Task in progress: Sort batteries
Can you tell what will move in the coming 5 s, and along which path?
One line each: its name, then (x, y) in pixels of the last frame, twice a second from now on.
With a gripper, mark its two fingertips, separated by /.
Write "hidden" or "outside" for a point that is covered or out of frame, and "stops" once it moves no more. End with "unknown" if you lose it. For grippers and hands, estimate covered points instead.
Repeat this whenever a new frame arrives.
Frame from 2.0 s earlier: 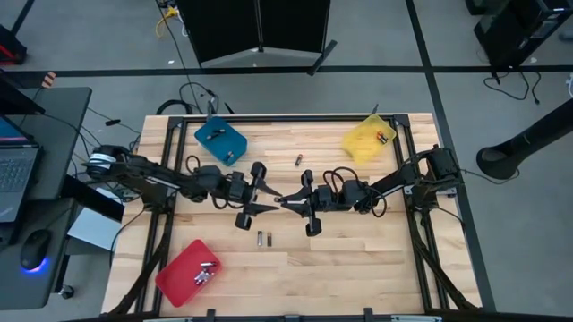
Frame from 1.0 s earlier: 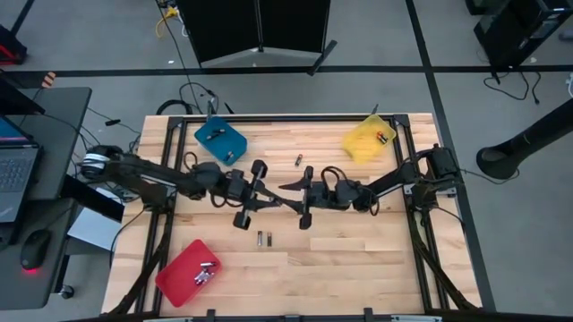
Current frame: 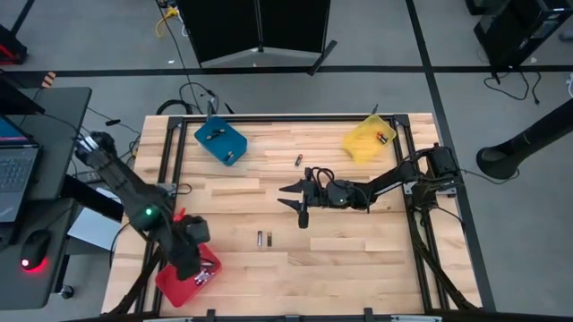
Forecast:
black and gold battery: (269, 239) (269, 239) (269, 239) (269, 239) (269, 239) (269, 239) (274, 230) (281, 216) (288, 202) (290, 195) (290, 194)
robot's left gripper: (201, 255)/(201, 258) (200, 256)/(201, 258) (200, 261)/(202, 266) (206, 251)/(208, 259) (214, 243)/(215, 250) (232, 227)/(232, 232) (244, 221)/(244, 226) (270, 211)/(270, 211) (276, 199)/(275, 201) (277, 191)/(278, 199) (285, 190)/(286, 198)
robot's right gripper: (278, 199)/(279, 190) (278, 200)/(279, 190) (278, 200)/(280, 191) (283, 222)/(285, 210) (277, 241)/(278, 219) (268, 251)/(268, 230) (269, 245)/(270, 232) (282, 222)/(284, 209) (288, 205)/(291, 191) stops

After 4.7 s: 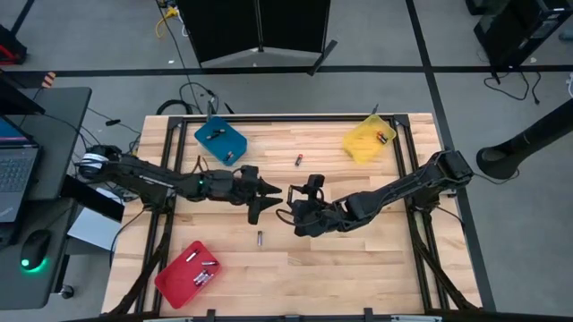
black and gold battery: (290, 194) (289, 194) (286, 188) (280, 179) hidden hidden hidden hidden hidden hidden (235, 148)
robot's left gripper: (282, 191)/(282, 200) (287, 190)/(288, 198) (293, 193)/(293, 197) (287, 183)/(287, 186) (251, 161)/(252, 164) (228, 140)/(229, 142) (227, 142)/(228, 143) (228, 144)/(230, 145) (228, 140)/(234, 146) (241, 136)/(248, 143) (250, 152)/(255, 160)
robot's right gripper: (289, 201)/(292, 187) (287, 202)/(290, 188) (287, 202)/(290, 188) (287, 204)/(292, 185) (294, 199)/(296, 190) (290, 199)/(290, 198) (292, 198)/(292, 198) (292, 197)/(292, 196) (289, 196)/(290, 196) (288, 190)/(288, 190) (287, 182)/(287, 181)

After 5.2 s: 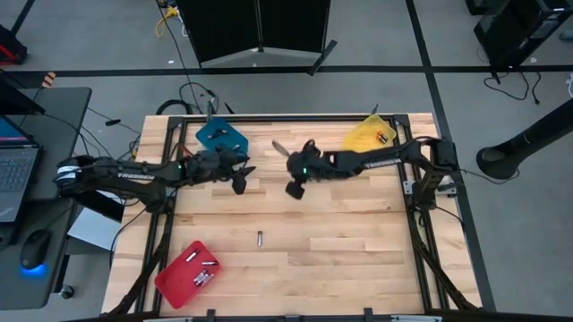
robot's left gripper: (250, 158)/(256, 167) (251, 165)/(256, 174) (252, 169)/(257, 178) (252, 169)/(256, 178) (252, 170)/(257, 180) (253, 173)/(257, 184) (253, 173)/(257, 184) (254, 172)/(258, 183) (256, 174)/(259, 184) (258, 187)/(258, 198) (262, 224)/(261, 226)
robot's right gripper: (288, 173)/(289, 172) (301, 157)/(308, 154) (295, 163)/(303, 161) (301, 158)/(306, 157) (305, 155)/(308, 153) (356, 141)/(358, 139) (367, 140)/(369, 138) (365, 143)/(367, 141) (364, 141)/(369, 136) (359, 138)/(359, 137) (341, 161)/(342, 160)

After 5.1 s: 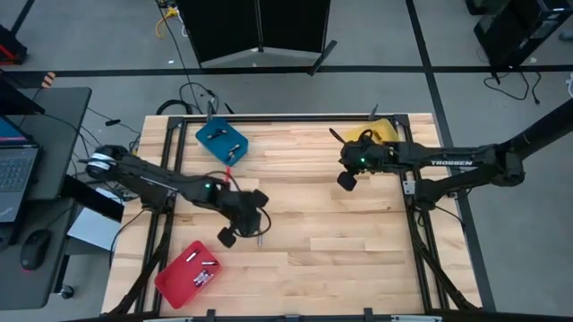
robot's left gripper: (260, 229)/(259, 229) (259, 235)/(257, 237) (266, 233)/(258, 237) (265, 234)/(258, 238) (262, 237)/(259, 238) (261, 236)/(258, 238) (261, 236)/(257, 239) (258, 233)/(256, 234) (234, 242)/(233, 245) (204, 260)/(204, 262) (204, 264)/(204, 266)
robot's right gripper: (340, 161)/(340, 161) (338, 162)/(338, 162) (338, 162)/(338, 162) (337, 162)/(337, 162) (337, 162)/(337, 161) (337, 162)/(337, 162) (337, 163)/(337, 162) (336, 164)/(337, 163) (332, 168)/(333, 168) (324, 175)/(324, 175) (322, 180)/(322, 180)

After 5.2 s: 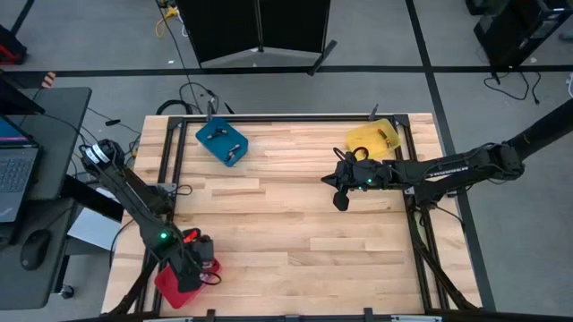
robot's left gripper: (202, 266)/(202, 269) (198, 264)/(198, 266) (197, 262)/(198, 266) (198, 265)/(199, 270) (196, 266)/(196, 272) (190, 272)/(190, 278) (193, 282)/(193, 282) (216, 265)/(216, 265) (254, 223)/(254, 223) (265, 192)/(264, 192) (243, 183)/(243, 184)
robot's right gripper: (322, 180)/(322, 180) (322, 180)/(322, 180) (322, 180)/(322, 180) (322, 180)/(322, 180) (322, 180)/(322, 180) (322, 180)/(322, 180) (322, 184)/(322, 183) (323, 184)/(323, 184) (322, 184)/(322, 184) (329, 185)/(329, 185) (344, 185)/(344, 185)

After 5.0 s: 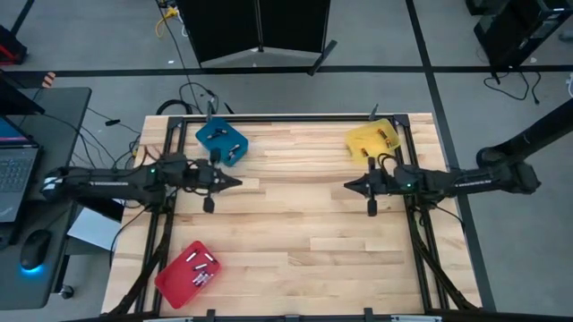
robot's left gripper: (243, 183)/(243, 184) (223, 174)/(223, 175) (220, 175)/(220, 176) (216, 162)/(216, 162) (221, 163)/(221, 163) stops
robot's right gripper: (344, 185)/(344, 185) (351, 188)/(351, 187) (355, 185)/(355, 185) (359, 182)/(359, 181) (358, 173)/(358, 173) (361, 156)/(362, 155) stops

